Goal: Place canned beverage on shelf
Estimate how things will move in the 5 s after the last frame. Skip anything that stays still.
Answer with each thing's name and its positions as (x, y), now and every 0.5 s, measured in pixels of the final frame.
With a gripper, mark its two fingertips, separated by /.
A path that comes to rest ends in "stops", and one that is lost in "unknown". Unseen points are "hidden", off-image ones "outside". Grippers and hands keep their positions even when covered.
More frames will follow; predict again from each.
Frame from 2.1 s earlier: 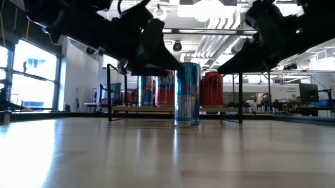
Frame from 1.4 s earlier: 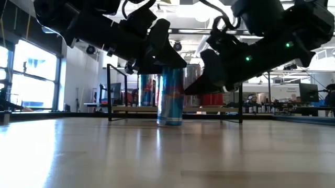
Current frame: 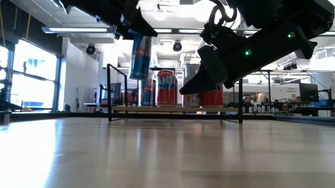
slim blue and silver can: (141, 55) (143, 68) (145, 79) (143, 85) stops
robot's left gripper: (151, 39)/(157, 36) (150, 57)/(154, 54) (152, 66)/(156, 64) (147, 70)/(152, 69) (148, 71)/(154, 68) (148, 73)/(154, 71) (148, 74)/(153, 72) (148, 74)/(154, 71) (148, 72)/(154, 69) (143, 58)/(150, 55) (131, 39)/(132, 37)

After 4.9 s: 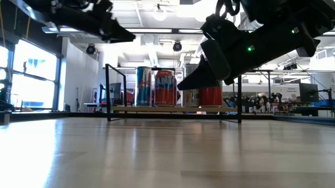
robot's left gripper: (135, 40)/(137, 38) (118, 41)/(117, 40) (111, 35)/(111, 35) (106, 21)/(106, 21) (106, 28)/(106, 28) (97, 31)/(97, 31) (92, 40)/(92, 40) (92, 47)/(92, 47) (93, 51)/(93, 51) (93, 54)/(93, 54) (93, 54)/(93, 54)
robot's right gripper: (179, 88)/(179, 88) (174, 67)/(174, 67) (211, 54)/(211, 54) (238, 42)/(238, 42) (250, 36)/(250, 36) (256, 42)/(256, 42) (257, 48)/(257, 48) (254, 55)/(254, 55) (255, 57)/(255, 57) (255, 60)/(255, 60) (255, 60)/(255, 60)

